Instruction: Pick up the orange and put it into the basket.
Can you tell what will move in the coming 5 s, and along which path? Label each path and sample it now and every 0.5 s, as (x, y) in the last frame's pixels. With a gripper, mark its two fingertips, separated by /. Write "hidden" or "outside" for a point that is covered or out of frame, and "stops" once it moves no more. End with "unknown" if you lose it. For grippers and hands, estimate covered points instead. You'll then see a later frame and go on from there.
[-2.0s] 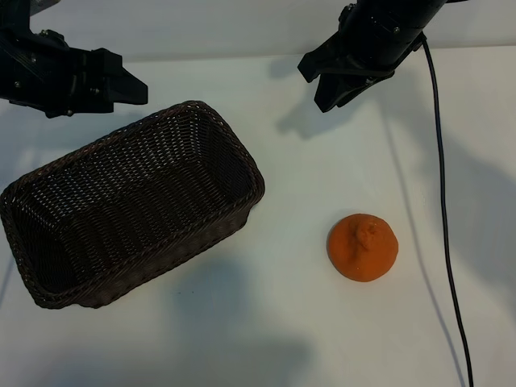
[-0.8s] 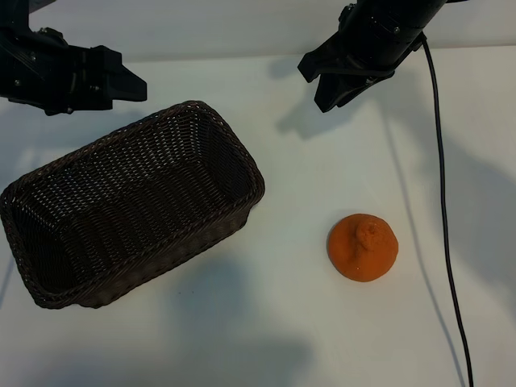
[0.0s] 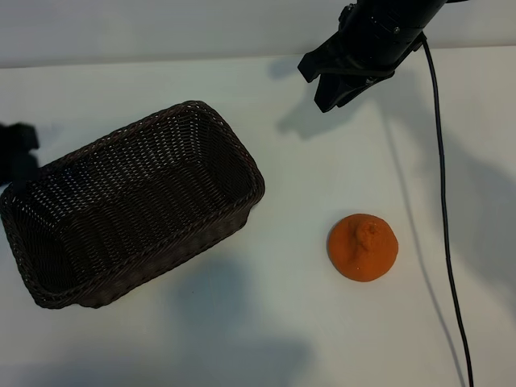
dark brown wicker basket: (132, 204) (132, 204) (132, 204) (132, 204) (132, 204) (133, 204) (141, 209) (156, 228) (161, 236) (156, 216) (161, 198)
robot's left gripper: outside/(33, 166) outside/(16, 219) outside/(13, 257) outside/(28, 236) (19, 256)/(57, 234) (40, 259)/(70, 240) (43, 256)/(69, 238) (52, 235)/(77, 219) (65, 202)/(85, 186) (60, 194)/(78, 178) (64, 180)/(80, 164)

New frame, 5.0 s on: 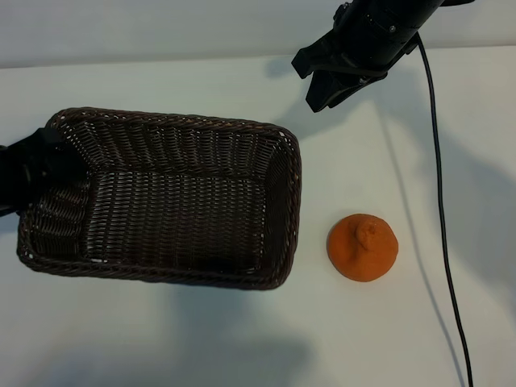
dark brown wicker basket: (161, 198) (172, 172) (178, 168) (180, 175) (187, 181) (197, 186) stops
robot's left gripper: (64, 180)/(80, 164) (83, 169)/(95, 151) (85, 173)/(98, 155) (87, 174)/(99, 156) (93, 181)/(110, 151) (95, 187)/(114, 160) (62, 198)/(88, 175) (16, 159)/(49, 140) (5, 148)/(39, 132) (23, 152)/(55, 137) (21, 113)/(53, 99)
robot's right gripper: (311, 104)/(324, 101) (311, 104)/(324, 101) (311, 104)/(324, 101) (311, 104)/(324, 101) (311, 104)/(324, 101) (311, 104)/(324, 101) (311, 104)/(324, 101) (313, 99)/(327, 95) (343, 36)/(382, 17) (399, 110)/(434, 88) (397, 205)/(424, 182)

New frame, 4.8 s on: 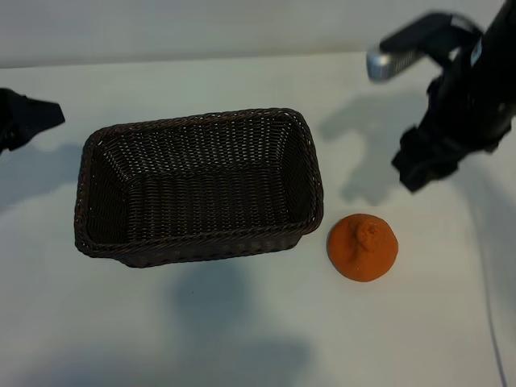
orange: (362, 248) (362, 248) (362, 248) (362, 248) (365, 245) (370, 240) (389, 200) (333, 126) (273, 152) (236, 178) (234, 190)
robot's left gripper: (25, 128)/(56, 114) (24, 115)/(55, 101) (35, 122)/(65, 107) (39, 123)/(68, 110) (39, 123)/(68, 110) (40, 123)/(69, 110) (43, 126)/(71, 112) stops
robot's right gripper: (410, 183)/(442, 162) (380, 216)/(405, 194) (361, 227)/(385, 203) (356, 242)/(378, 218) (367, 237)/(377, 227) (377, 233)/(381, 230) (390, 199)/(394, 195) (343, 104)/(348, 100) (272, 138)/(275, 134) (234, 168)/(237, 164) (222, 185)/(225, 182)

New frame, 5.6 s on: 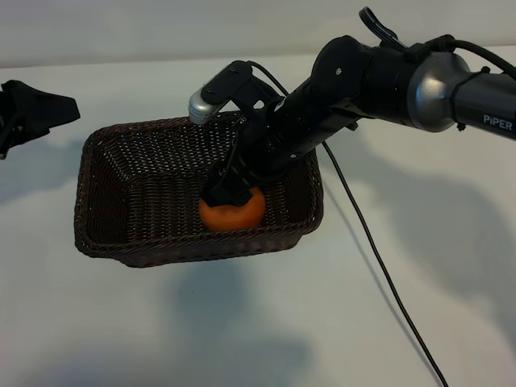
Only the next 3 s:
robot's left gripper: (46, 125)/(74, 111) (48, 125)/(76, 112) (93, 142)/(121, 131) (96, 148)/(124, 137) (105, 135)/(131, 124) stops
robot's right gripper: (206, 198)/(234, 170) (202, 180)/(230, 154) (230, 184)/(259, 157) (244, 157)/(278, 133) stops

